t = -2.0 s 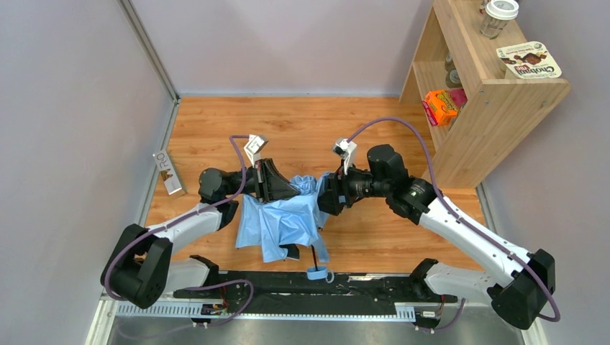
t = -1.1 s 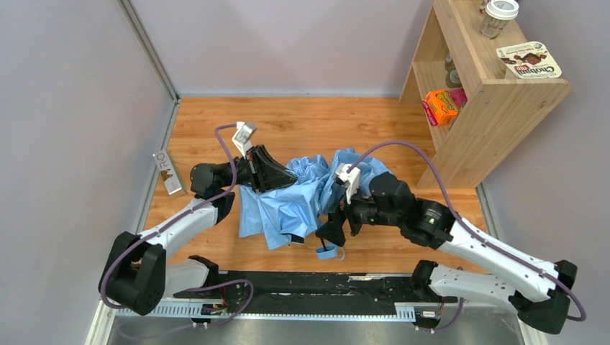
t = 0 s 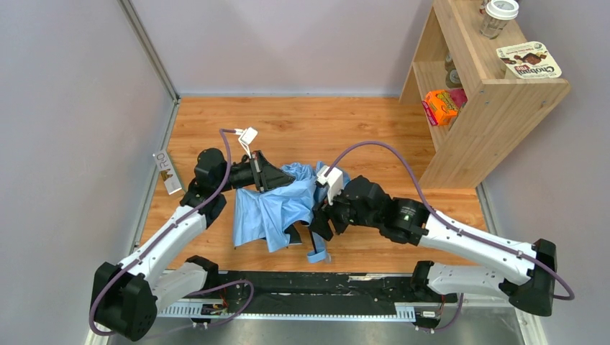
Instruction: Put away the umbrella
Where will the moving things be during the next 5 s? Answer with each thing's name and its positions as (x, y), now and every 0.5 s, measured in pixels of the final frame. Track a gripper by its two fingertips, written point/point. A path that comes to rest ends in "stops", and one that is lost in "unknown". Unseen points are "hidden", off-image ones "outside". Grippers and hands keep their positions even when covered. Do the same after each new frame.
light blue folding umbrella: (289, 206) (287, 207) (287, 207) (289, 206) (287, 209) (284, 210) (280, 212) (278, 210) (277, 209) (274, 209) (271, 209)
robot's right gripper: (309, 227)/(320, 213) (302, 218)/(305, 215) (331, 197)/(331, 197) (349, 173)/(349, 173) (338, 174)/(341, 172) (346, 194)/(370, 180) (287, 199)/(307, 181) (278, 194)/(297, 176) (280, 192)/(300, 174) (282, 194)/(302, 176) (272, 199)/(284, 180)

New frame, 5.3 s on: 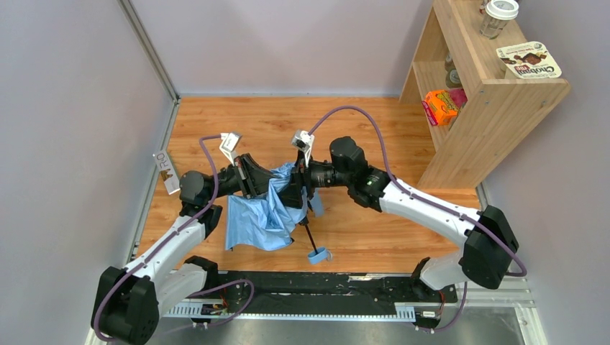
light blue folding umbrella: (270, 210) (286, 204) (303, 199) (320, 194) (322, 190) (323, 186) (324, 184) (323, 193) (322, 196) stops
robot's left gripper: (289, 182)/(289, 182) (290, 183)/(290, 189) (250, 165)/(262, 169) (277, 179)/(280, 178) (295, 172)/(303, 170) (254, 198)/(263, 195) (253, 218)/(260, 215) (265, 230)/(273, 219) (278, 214)/(283, 199) (291, 200)/(293, 190) (293, 198)/(293, 198)
robot's right gripper: (270, 202)/(276, 187) (274, 207)/(276, 199) (308, 195)/(312, 192) (311, 192)/(314, 188) (311, 157)/(314, 152) (325, 142)/(327, 137) (309, 208)/(309, 203) (305, 212)/(306, 209) (303, 214)/(303, 212) stops

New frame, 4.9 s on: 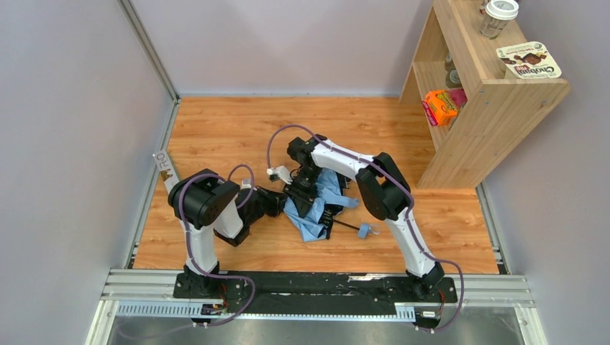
robot's left gripper: (294, 196)/(294, 196) (288, 208)/(290, 194) (295, 203)/(297, 189) (297, 205)/(300, 191) (293, 204)/(296, 190) (293, 202)/(297, 189) (297, 189)/(300, 178) (296, 183)/(297, 179) (300, 187)/(300, 185) (297, 193)/(297, 190) (294, 194)/(294, 191)
robot's right gripper: (302, 217)/(303, 215) (302, 213)/(304, 211) (304, 203)/(305, 202) (302, 203)/(303, 202) (301, 204)/(302, 202) (301, 203)/(302, 201) (296, 208)/(297, 207) (294, 204)/(296, 203) (296, 208)/(308, 192) (294, 220)/(305, 197) (300, 210)/(304, 201)

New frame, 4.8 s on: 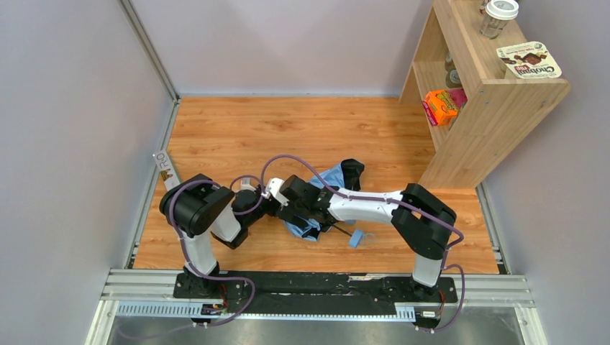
robot's left gripper: (295, 195)/(296, 192) (290, 197)/(292, 188) (273, 188)/(277, 178) (282, 209)/(287, 196) (293, 197)/(296, 183) (298, 194)/(300, 183) (302, 189)/(302, 189) stops
robot's right gripper: (298, 215)/(307, 195) (299, 209)/(302, 201) (302, 205)/(306, 200) (299, 198)/(303, 196) (298, 200)/(303, 197) (299, 203)/(303, 199) (302, 206)/(310, 197) (305, 208)/(323, 185) (344, 202)/(362, 193) (358, 206)/(358, 206) (372, 186)/(372, 186)

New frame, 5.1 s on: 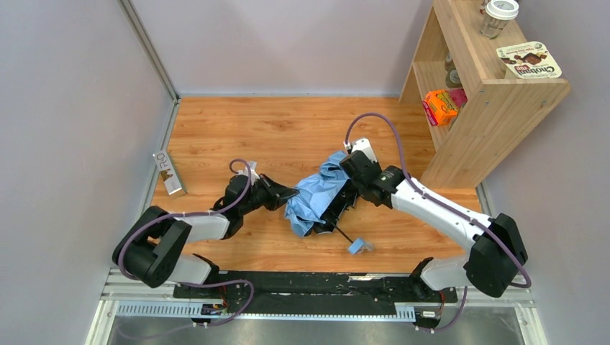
light blue folding umbrella: (320, 197) (313, 199) (310, 200) (309, 201) (307, 202) (308, 201) (307, 202) (306, 200) (305, 197) stops
robot's left gripper: (297, 192)/(297, 192) (287, 193)/(287, 193) (283, 193)/(283, 193) (283, 193)/(283, 193) (280, 195)/(280, 195) (280, 194)/(280, 194) (279, 195)/(279, 195) (279, 195)/(279, 195) (274, 197)/(274, 197) stops
robot's right gripper: (375, 183)/(375, 183) (368, 181)/(369, 180) (365, 209)/(366, 208) (347, 201)/(356, 196) (361, 190)/(361, 190) (362, 186)/(362, 186) (367, 177)/(367, 177) (352, 152)/(352, 152) (362, 152)/(377, 138) (289, 191)/(305, 167) (287, 209)/(300, 184)

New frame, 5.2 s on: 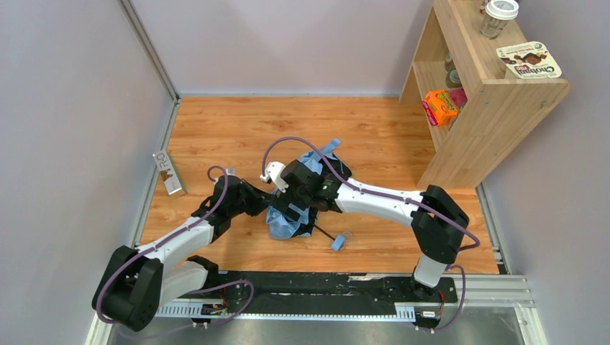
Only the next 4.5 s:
robot's left gripper: (275, 197)/(275, 197) (276, 194)/(276, 194) (275, 199)/(275, 199) (277, 200)/(283, 187) (273, 196)/(279, 186) (279, 203)/(284, 190) (286, 199)/(291, 186) (291, 192)/(292, 187) (292, 194)/(293, 189) (291, 199)/(293, 194)
robot's right gripper: (288, 210)/(301, 186) (285, 216)/(298, 192) (288, 212)/(293, 202) (293, 208)/(295, 204) (295, 205)/(297, 202) (296, 204)/(298, 202) (296, 205)/(298, 203) (297, 205)/(300, 203) (302, 211)/(315, 196) (295, 218)/(305, 197)

